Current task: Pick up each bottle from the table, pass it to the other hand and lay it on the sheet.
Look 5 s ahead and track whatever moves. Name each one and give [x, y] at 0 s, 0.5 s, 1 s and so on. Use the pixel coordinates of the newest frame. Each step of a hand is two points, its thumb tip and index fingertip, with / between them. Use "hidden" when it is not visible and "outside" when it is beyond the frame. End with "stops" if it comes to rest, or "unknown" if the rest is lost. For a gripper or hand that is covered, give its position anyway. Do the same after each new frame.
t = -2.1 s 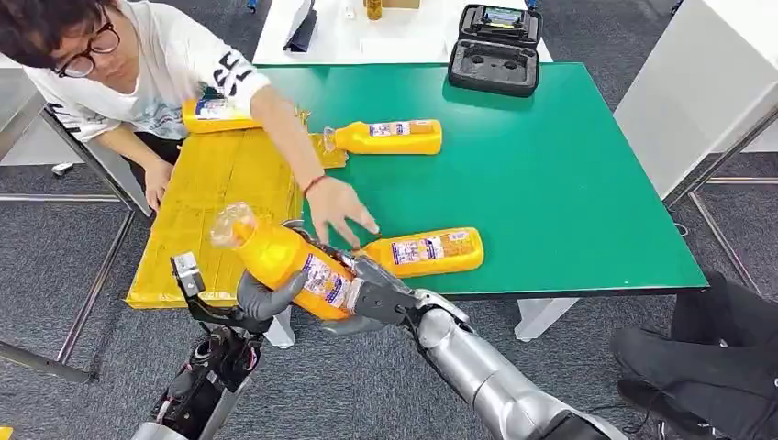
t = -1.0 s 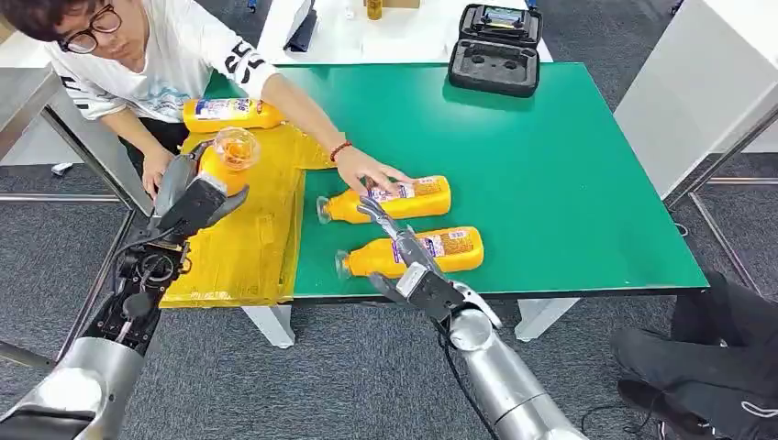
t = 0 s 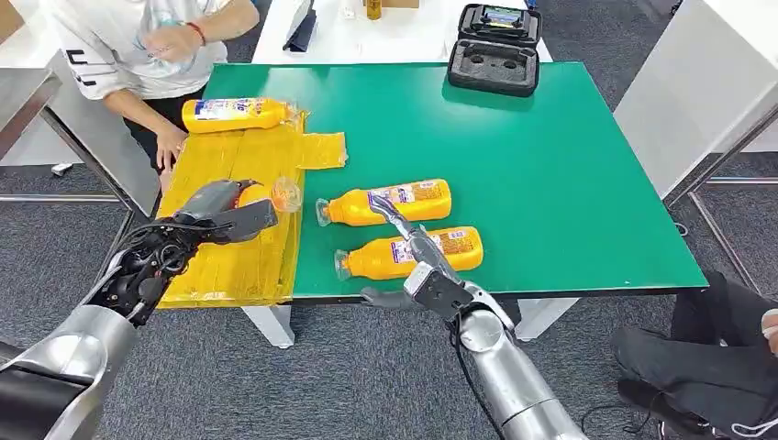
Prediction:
orange juice bottle: [238, 204] [233, 226] [231, 249] [227, 255] stops
left robot hand: [260, 228]/[257, 184] [255, 253]/[259, 207] [248, 275]/[263, 227] [247, 280]/[264, 231] [248, 282]/[264, 225] [250, 283]/[263, 222] [265, 258]/[276, 204] [275, 227]/[276, 176] [236, 197]/[212, 150] [243, 205]/[197, 156] [252, 208]/[194, 157]
right robot hand: [361, 293]/[368, 196] [360, 294]/[368, 199] [359, 287]/[367, 194] [357, 288]/[365, 198] [355, 290]/[363, 201] [353, 293]/[362, 207] [354, 303]/[363, 216] [355, 306]/[365, 220] [382, 263]/[391, 179] [405, 231]/[407, 153] [417, 255]/[406, 189]
human hand on the left: [185, 142]/[176, 164] [181, 143]/[174, 165] [182, 146]/[175, 168] [189, 129]/[183, 147] outside outside outside outside outside [174, 146]/[170, 165] [141, 247]/[115, 266]
human hand on the right: [160, 32]/[145, 43] [204, 35]/[197, 49] [221, 53]/[227, 66] [222, 53]/[228, 66] [221, 53]/[227, 66] [222, 53]/[229, 66] [224, 53]/[230, 66] [224, 53]/[230, 66] [224, 53]/[230, 66] [226, 54]/[232, 66] [230, 57]/[235, 67]
second person's hand: [765, 321]/[771, 339] [745, 327]/[749, 340] [739, 325]/[746, 339] [728, 329]/[739, 342] [729, 325]/[742, 340] [738, 318]/[750, 334] [750, 310]/[760, 327] [774, 316]/[767, 338] outside outside outside

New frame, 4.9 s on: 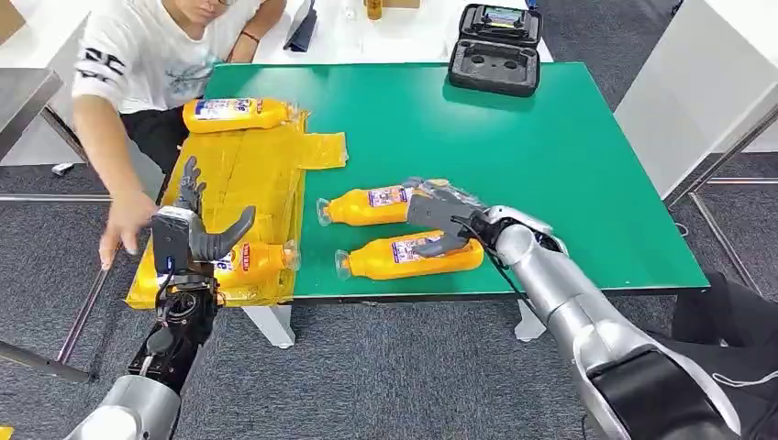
orange juice bottle: [226, 260] [222, 248] [225, 180] [226, 140] stops
left robot hand: [252, 208]/[193, 157] [253, 209]/[194, 159] [256, 214]/[200, 164] [259, 217]/[204, 168] [260, 219]/[205, 170] [259, 221]/[205, 173] [261, 224]/[208, 177] [265, 227]/[212, 181] [264, 227]/[212, 182] [268, 232]/[218, 187] [272, 236]/[222, 191]
right robot hand: [415, 250]/[405, 184] [425, 271]/[410, 209] [444, 261]/[424, 201] [455, 260]/[432, 202] [455, 270]/[431, 213] [454, 277]/[430, 222] [453, 286]/[429, 231] [450, 292]/[432, 236] [451, 297]/[434, 239] [453, 294]/[439, 241] [452, 293]/[440, 242]
human hand on the left: [134, 252]/[106, 267] [169, 231]/[151, 260] [181, 150]/[165, 175] [186, 110]/[173, 135] [183, 122]/[173, 148] [185, 120]/[176, 139] stops
second person's hand: outside outside outside [773, 320]/[768, 351] [767, 321]/[763, 351] [760, 324]/[758, 353] [754, 325]/[754, 354] [749, 325]/[750, 352] stops

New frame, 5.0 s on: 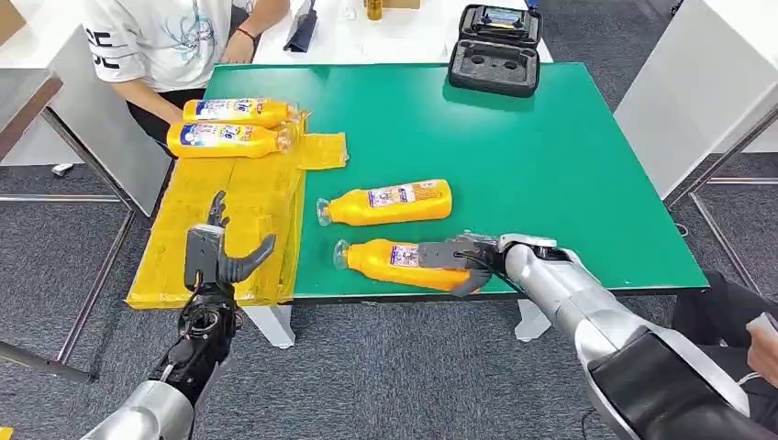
orange juice bottle: [408, 264] [396, 230] [373, 219] [322, 251] [314, 246] [318, 250] [323, 246] [328, 246] [335, 246] [341, 245] [333, 257]
left robot hand: [272, 236]/[222, 191] [266, 242]/[217, 198] [215, 248]/[201, 219] [240, 263]/[230, 213] [280, 265]/[259, 235] [286, 272]/[265, 239] [301, 278]/[285, 242] [310, 279]/[293, 242] [323, 287]/[303, 246] [335, 296]/[317, 250] [347, 293]/[335, 218]
right robot hand: [452, 293]/[440, 242] [440, 266]/[440, 214] [415, 259]/[423, 204] [368, 292]/[374, 232] [354, 295]/[366, 232] [358, 299]/[369, 236] [361, 297]/[375, 233] [363, 298]/[380, 234] [369, 297]/[385, 236] [374, 296]/[391, 236] [366, 310]/[381, 247]
human hand on the left: [185, 119]/[177, 136] [185, 119]/[177, 136] [185, 119]/[177, 136] [186, 118]/[178, 136] [186, 118]/[179, 136] [189, 114]/[183, 130] [256, 38]/[268, 45] [272, 21]/[287, 28] stops
human hand on the right: [222, 53]/[229, 66] [222, 53]/[229, 66] [222, 53]/[229, 66] [223, 53]/[230, 66] [224, 53]/[230, 66] [227, 54]/[232, 67] [236, 37]/[234, 53] stops

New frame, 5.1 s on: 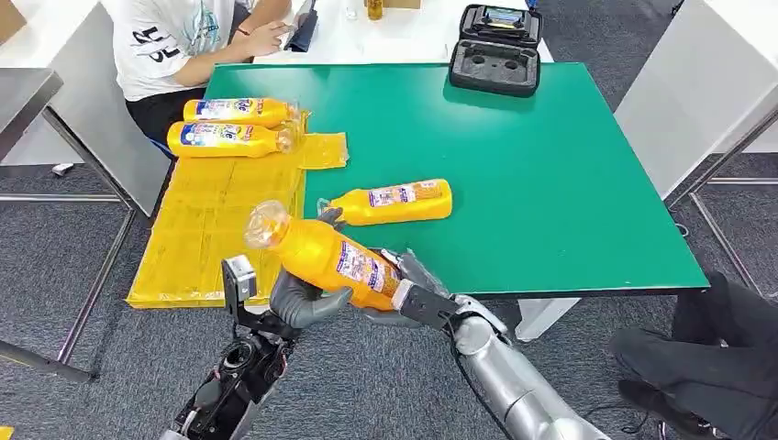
orange juice bottle: [331, 260] [332, 263] [331, 264] [329, 265] [328, 266] [252, 225] [232, 185] [226, 177] [232, 199] [229, 213] [226, 228]
left robot hand: [350, 292]/[339, 210] [353, 290]/[343, 213] [351, 287]/[343, 220] [349, 284]/[344, 227] [348, 281]/[344, 235] [281, 231]/[261, 198] [258, 205]/[210, 167] [243, 207]/[213, 159] [248, 225]/[234, 179] [243, 241]/[238, 192] [238, 258]/[239, 210]
right robot hand: [363, 314]/[378, 250] [362, 316]/[378, 255] [363, 316]/[373, 250] [365, 315]/[368, 244] [366, 315]/[363, 238] [395, 275]/[367, 220] [415, 254]/[384, 198] [394, 266]/[402, 191] [382, 276]/[400, 191] [379, 276]/[397, 191] [378, 281]/[394, 198]
second person's hand: outside outside outside outside outside outside outside [772, 314]/[776, 334] [754, 320]/[762, 338] [732, 325]/[742, 340] [722, 322]/[732, 339]

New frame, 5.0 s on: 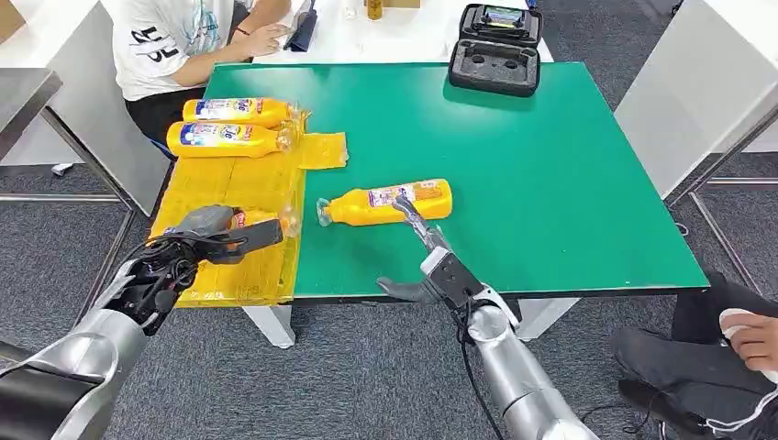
orange juice bottle: [226, 228] [222, 228] [225, 228] [226, 231] [227, 239] [224, 250] [224, 253] [224, 253] [222, 247] [213, 220] [204, 192]
orange juice bottle: [389, 203] [389, 203] [389, 203] [389, 203] [389, 203] [389, 203] [389, 203] [389, 203] [391, 207] [401, 225] [412, 244]
left robot hand: [238, 258]/[239, 210] [236, 258]/[236, 210] [238, 258]/[238, 209] [241, 259]/[241, 212] [241, 267]/[242, 218] [236, 277]/[242, 228] [239, 279]/[246, 228] [250, 276]/[253, 225] [258, 267]/[257, 216] [256, 232]/[247, 186] [253, 197]/[236, 156]
right robot hand: [378, 281]/[394, 198] [372, 280]/[383, 196] [357, 263]/[374, 167] [345, 271]/[359, 171] [344, 271]/[355, 173] [343, 277]/[355, 181] [342, 282]/[353, 188] [343, 285]/[353, 194] [347, 286]/[356, 197] [364, 275]/[374, 190] [380, 263]/[392, 183]
human hand on the left: [274, 24]/[291, 29] [274, 23]/[291, 28] [274, 22]/[291, 27] [274, 22]/[291, 27] [274, 22]/[291, 27] [269, 23]/[284, 30] [246, 54]/[254, 66] [201, 124]/[193, 145] [165, 179]/[145, 208] [162, 173]/[148, 206] [159, 168]/[151, 203]
human hand on the right: [237, 34]/[233, 51] [237, 34]/[233, 51] [237, 34]/[233, 51] [237, 34]/[233, 51] [237, 34]/[233, 51] [237, 34]/[233, 51] [258, 62]/[259, 74] [309, 131]/[322, 132] [345, 177]/[367, 170] [322, 131]/[341, 125] [299, 85]/[314, 81]
second person's hand: [722, 322]/[732, 339] [717, 322]/[728, 339] [714, 325]/[725, 340] [712, 331]/[725, 344] [712, 331]/[723, 344] [710, 333]/[723, 345] [709, 329]/[725, 341] [723, 318]/[738, 332] [734, 310]/[749, 326] outside outside

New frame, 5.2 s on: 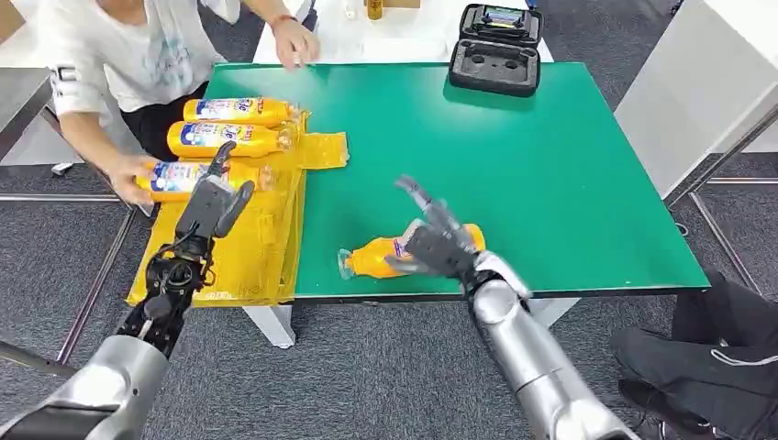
orange juice bottle: [201, 181] [211, 171] [221, 160] stops
left robot hand: [252, 184]/[232, 143] [253, 195]/[215, 148] [254, 207]/[198, 152] [259, 208]/[205, 153] [264, 212]/[213, 158] [270, 217]/[221, 163] [271, 219]/[223, 165] [270, 225]/[223, 174] [270, 230]/[222, 181] [273, 232]/[225, 183] [276, 233]/[230, 184]
right robot hand: [387, 259]/[399, 180] [408, 249]/[408, 179] [429, 239]/[417, 177] [436, 260]/[419, 202] [440, 272]/[423, 215] [444, 284]/[427, 228] [447, 289]/[430, 232] [454, 289]/[437, 232] [461, 289]/[444, 232] [461, 287]/[449, 232] [457, 284]/[451, 232]
human hand on the left: [158, 165]/[152, 202] [170, 147]/[162, 174] [182, 129]/[171, 146] [259, 19]/[267, 8] [267, 21]/[279, 16] [274, 22]/[290, 24] [276, 22]/[292, 26] [275, 21]/[292, 23] [274, 21]/[292, 22] [272, 22]/[287, 26] [269, 23]/[283, 29]
human hand on the right: [289, 67]/[304, 63] [253, 53]/[264, 54] [216, 40]/[224, 45] [226, 49]/[235, 56] [229, 43]/[233, 54] [233, 36]/[231, 51] stops
second person's hand: outside outside outside [776, 337]/[774, 349] [773, 325]/[770, 346] [770, 312]/[766, 343] [767, 311]/[763, 344] stops

